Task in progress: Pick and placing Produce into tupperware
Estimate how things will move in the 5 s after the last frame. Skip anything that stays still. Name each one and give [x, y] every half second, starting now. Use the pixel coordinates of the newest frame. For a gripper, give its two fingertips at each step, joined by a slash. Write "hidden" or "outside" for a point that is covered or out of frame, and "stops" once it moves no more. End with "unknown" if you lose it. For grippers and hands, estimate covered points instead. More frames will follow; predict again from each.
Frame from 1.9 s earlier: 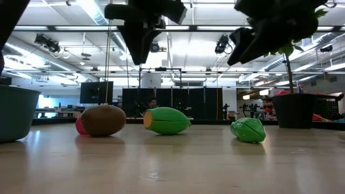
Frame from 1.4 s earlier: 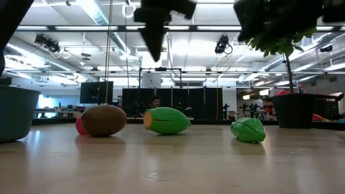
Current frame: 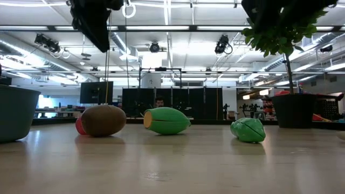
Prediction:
green toy leafy vegetable: [248, 130] [248, 130] [248, 130] [248, 130] [243, 130] [244, 130] [240, 129] [204, 94] [128, 11] [65, 10] [21, 36]
robot's left gripper: [106, 52]/[109, 50] [127, 52]/[131, 49] [127, 53]/[131, 51] [127, 53]/[131, 51] [128, 53]/[131, 51] [128, 53]/[131, 51] [130, 51]/[133, 50] [126, 33]/[129, 30] [116, 10]/[118, 6] [114, 0]/outside [114, 0]/outside
robot's right gripper: [280, 27]/[255, 33] [271, 85]/[242, 79] [263, 111]/[233, 100] [265, 118]/[235, 106] [256, 131]/[227, 116] [253, 141]/[223, 128] [249, 138]/[231, 132] [212, 113]/[197, 105] outside outside outside/[4, 25]

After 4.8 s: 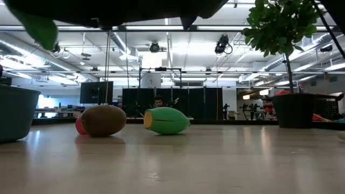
green toy leafy vegetable: [32, 23] [3, 56] hidden hidden hidden hidden hidden hidden hidden hidden hidden
robot's left gripper: [114, 0]/outside outside outside outside outside [114, 4]/outside [120, 44]/[121, 37] [132, 53]/[131, 45] [122, 60]/[121, 49] [103, 84]/[107, 75] [105, 94]/[112, 85]
robot's right gripper: outside/[21, 3] outside outside outside outside outside [190, 14]/[176, 28] [237, 32]/[230, 35] [250, 24]/[248, 29] [253, 51]/[251, 53] [253, 54]/[251, 57]

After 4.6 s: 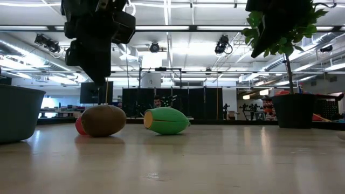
brown toy kiwi: [104, 121] [104, 121] [104, 121] [104, 121] [104, 121] [104, 121] [103, 121] [103, 121] [101, 114] [83, 84] [65, 54]
robot's left gripper: [102, 86]/[108, 77] [102, 100]/[110, 93] [106, 100]/[113, 93] [116, 97]/[124, 88] [112, 98]/[119, 89] [102, 107]/[113, 97] [98, 125]/[109, 120] [101, 131]/[111, 128] [101, 138]/[110, 136] [107, 127]/[114, 122] [93, 74]/[93, 62]
robot's right gripper: [255, 54]/[252, 57] [253, 53]/[251, 56] [251, 52]/[249, 55] [251, 51]/[248, 55] [251, 51]/[248, 55] [251, 51]/[248, 54] [250, 50]/[247, 54] stops

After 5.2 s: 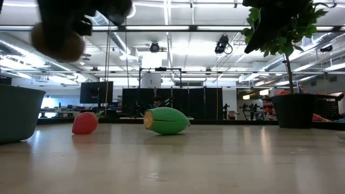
robot's left gripper: [59, 62]/[52, 53] outside outside outside outside outside outside [86, 50]/[94, 40] [73, 96]/[90, 100] [75, 117]/[92, 120] [81, 117]/[96, 120]

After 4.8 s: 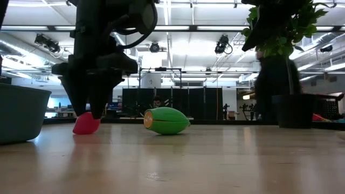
red toy strawberry: [87, 123] [86, 123] [87, 123] [87, 124] [75, 104] [53, 71] [39, 51] hidden hidden hidden hidden
robot's left gripper: [81, 117]/[97, 120] [81, 117]/[96, 120] [81, 117]/[97, 120] [81, 130]/[95, 135] [83, 131]/[93, 134] [84, 88]/[91, 88] outside outside outside [106, 22]/[112, 18] outside
robot's right gripper: [246, 47]/[243, 50] [246, 47]/[243, 50] [246, 46]/[243, 50] [247, 46]/[243, 50] [246, 46]/[243, 50] [246, 46]/[243, 50] [246, 46]/[243, 50] [246, 46]/[244, 50] [242, 39]/[238, 45] [220, 47]/[213, 53] [199, 78]/[185, 77]

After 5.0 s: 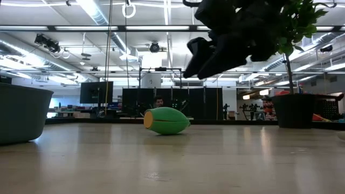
toy corn in green husk: [167, 121] [167, 121] [168, 120] [175, 120] [183, 121] [189, 121] stops
robot's left gripper: outside [140, 5]/[147, 1] [141, 18]/[148, 17] [142, 19]/[148, 18] [141, 19]/[147, 17] [140, 19]/[146, 16] [140, 19]/[146, 16] [140, 19]/[146, 16] stops
robot's right gripper: [199, 78]/[185, 77] [183, 89]/[169, 86] [179, 112]/[163, 105] [163, 117]/[150, 108] [160, 120]/[151, 110] [172, 110]/[171, 110] [173, 112]/[182, 113] [181, 81]/[180, 83] [215, 50]/[190, 50] [204, 99]/[179, 86] [207, 110]/[182, 99]

